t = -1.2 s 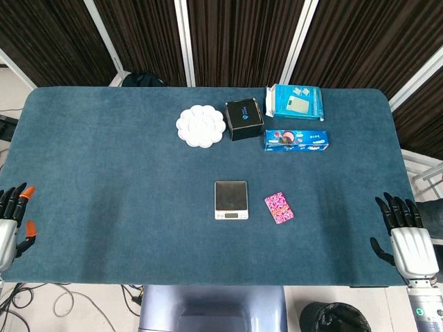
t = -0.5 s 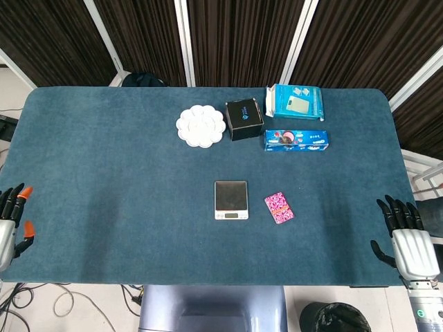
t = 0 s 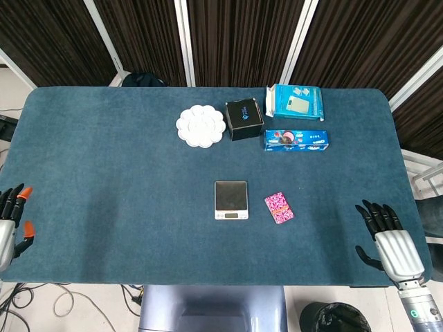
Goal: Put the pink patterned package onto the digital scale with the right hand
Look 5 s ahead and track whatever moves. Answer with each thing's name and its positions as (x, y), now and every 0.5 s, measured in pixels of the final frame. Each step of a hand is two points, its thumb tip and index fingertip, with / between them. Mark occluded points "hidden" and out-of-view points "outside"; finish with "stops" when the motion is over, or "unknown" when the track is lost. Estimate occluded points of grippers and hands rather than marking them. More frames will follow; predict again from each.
pink patterned package: (279, 208) (279, 208) (279, 208) (279, 208) (278, 207) (276, 206) (257, 204) (228, 200) (223, 197) (225, 196) (226, 196)
left robot hand: (28, 221)/(32, 187) (27, 222)/(31, 188) (25, 222)/(29, 187) (24, 221)/(28, 187) (23, 221)/(26, 187) (22, 221)/(25, 187) (21, 221)/(23, 187) (19, 221)/(20, 187) stops
right robot hand: (357, 246)/(356, 205) (330, 241)/(317, 203) (292, 227)/(272, 193) (288, 226)/(265, 196) (285, 223)/(264, 193) (281, 221)/(260, 190) (262, 218)/(241, 186) (233, 215)/(212, 183) (228, 212)/(207, 179) (236, 211)/(215, 179) (258, 208)/(237, 174)

